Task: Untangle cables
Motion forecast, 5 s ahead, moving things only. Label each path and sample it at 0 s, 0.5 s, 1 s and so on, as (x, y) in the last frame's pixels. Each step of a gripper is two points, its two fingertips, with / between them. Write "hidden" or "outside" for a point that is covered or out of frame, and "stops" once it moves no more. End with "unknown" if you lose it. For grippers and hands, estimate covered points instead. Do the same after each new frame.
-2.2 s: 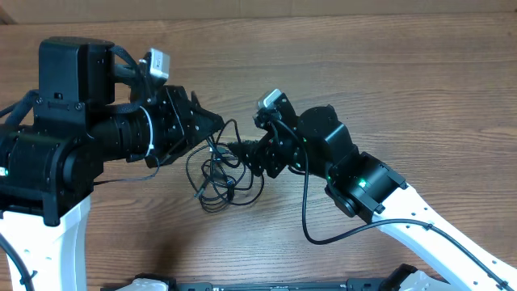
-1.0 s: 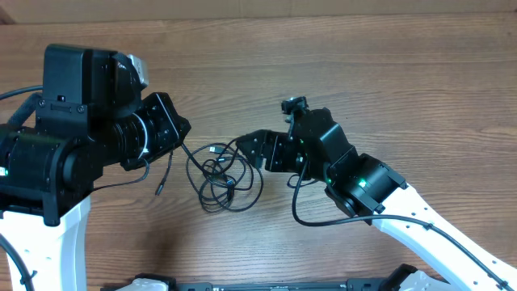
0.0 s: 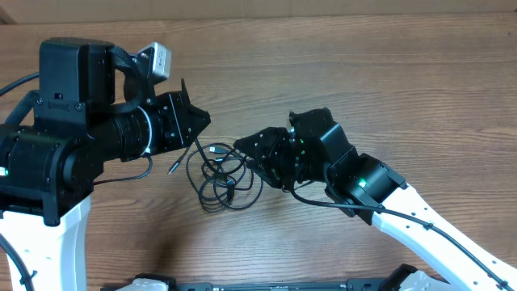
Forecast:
black cable with slim silver plugs: (218, 170) (219, 169) (225, 159) (243, 145) (276, 131) (275, 147) (267, 156) (259, 166) (257, 177) (256, 172) (246, 168)
thin black USB cable: (226, 178) (226, 178) (227, 175) (234, 168) (250, 159) (249, 160) (247, 161) (245, 163) stops
coiled black cable: (224, 183) (224, 183) (228, 180) (244, 171) (280, 153) (281, 158) (275, 164) (269, 169) (265, 179) (264, 178) (253, 171)
robot's left gripper: (208, 118)/(209, 118) (208, 118)/(209, 118) (208, 118)/(209, 118) (198, 120)/(213, 116) (187, 124)/(223, 114) (189, 124)/(224, 112) (189, 127)/(223, 114) (184, 127)/(219, 114) (184, 127)/(219, 114) stops
robot's right gripper: (238, 148)/(248, 163) (242, 155)/(243, 157) (261, 145)/(261, 145) (282, 105)/(282, 105) (315, 84)/(315, 84) (293, 104)/(293, 104) (289, 113)/(289, 113) (284, 123)/(284, 123) (275, 127)/(275, 127) (279, 124)/(279, 124) (258, 122)/(258, 122)

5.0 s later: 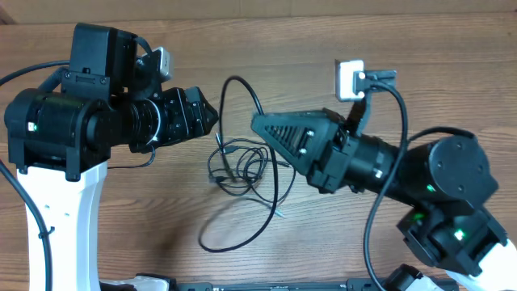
black cable with slim silver plugs: (246, 168) (260, 193) (267, 196) (275, 205) (289, 187) (312, 158) (346, 126) (362, 117) (337, 132) (327, 139) (354, 136)
coiled black cable: (253, 171) (258, 178) (254, 179) (252, 179) (253, 179) (257, 176) (267, 170) (273, 166) (276, 167) stops
robot's right gripper: (258, 122)/(258, 122) (263, 119)/(263, 119) (286, 147)/(286, 147) (277, 166)/(277, 166) (284, 143)/(284, 143) (348, 117)/(348, 117) (391, 67)/(391, 67) (405, 63)/(405, 63) (337, 91)/(337, 91) (324, 93)/(324, 93) (403, 83)/(403, 83)

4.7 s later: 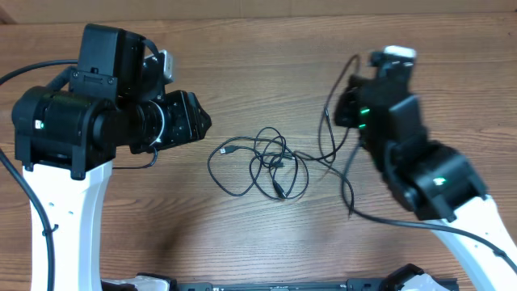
black cable with slim silver plugs: (333, 137) (368, 136) (368, 141) (410, 94) (454, 64) (457, 72) (431, 70) stops
robot's left gripper: (185, 129)/(209, 121) (190, 133)/(212, 126) (193, 140)/(214, 133) (202, 137)/(223, 132) (202, 137)/(223, 132) (202, 136)/(224, 130) stops
robot's right gripper: (353, 83)/(353, 83) (434, 86)/(434, 86) (429, 109)/(429, 109) (467, 30)/(467, 30) outside outside (515, 38)/outside (455, 34)/(483, 62) (406, 69)/(436, 93) (397, 106)/(414, 122) (398, 116)/(407, 124)

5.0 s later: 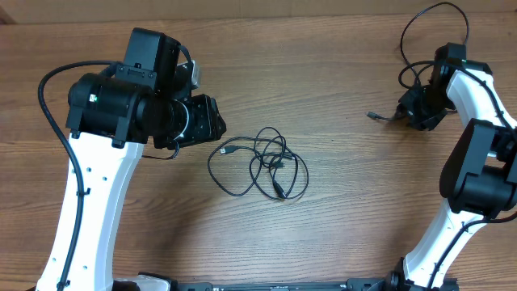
black cable with slim silver plugs: (430, 69) (432, 72) (434, 75) (435, 77) (435, 77) (435, 77) (437, 78) (437, 78) (437, 78) (437, 78) (429, 78)
robot's right gripper: (398, 116)/(407, 124) (415, 125)/(417, 127) (506, 63)/outside (426, 67)/(455, 92) (395, 91)/(424, 114) (395, 123)/(419, 143) (458, 123)/(475, 146) (453, 56)/(478, 83) (397, 27)/(430, 41) (394, 44)/(416, 52) (401, 49)/(402, 49)

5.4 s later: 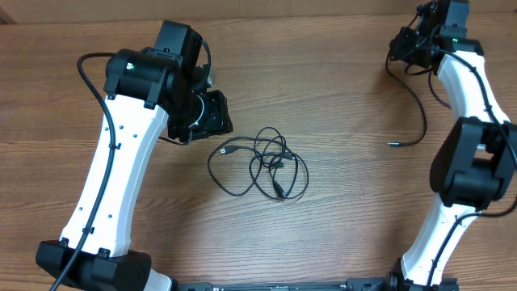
black cable with slim silver plugs: (423, 78) (381, 73) (370, 83) (358, 93) (352, 97) (351, 97) (351, 97) (357, 96) (363, 94) stops
robot's right gripper: (393, 45)/(393, 45) (347, 47)/(347, 47) (358, 70)/(362, 70) (358, 71)/(377, 74) (332, 88)/(356, 89) (341, 127)/(348, 127) (348, 141)/(359, 142) (349, 139)/(368, 144) (411, 96)/(428, 108) (453, 58)/(468, 74) (362, 65)/(385, 73)

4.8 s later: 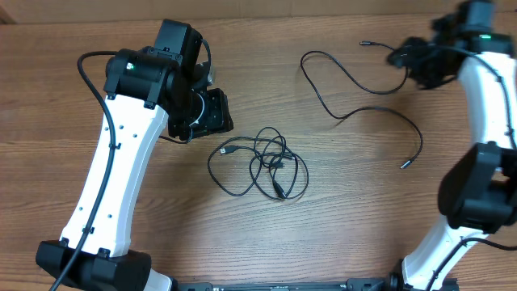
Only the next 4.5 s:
robot's right gripper: (385, 62)/(405, 74) (356, 61)/(384, 69) (355, 79)/(380, 87) (362, 92)/(386, 99) (363, 85)/(390, 94) (376, 87)/(399, 100) (381, 87)/(410, 104) (370, 72)/(393, 94) (375, 86)/(390, 111) (367, 109)/(377, 125)

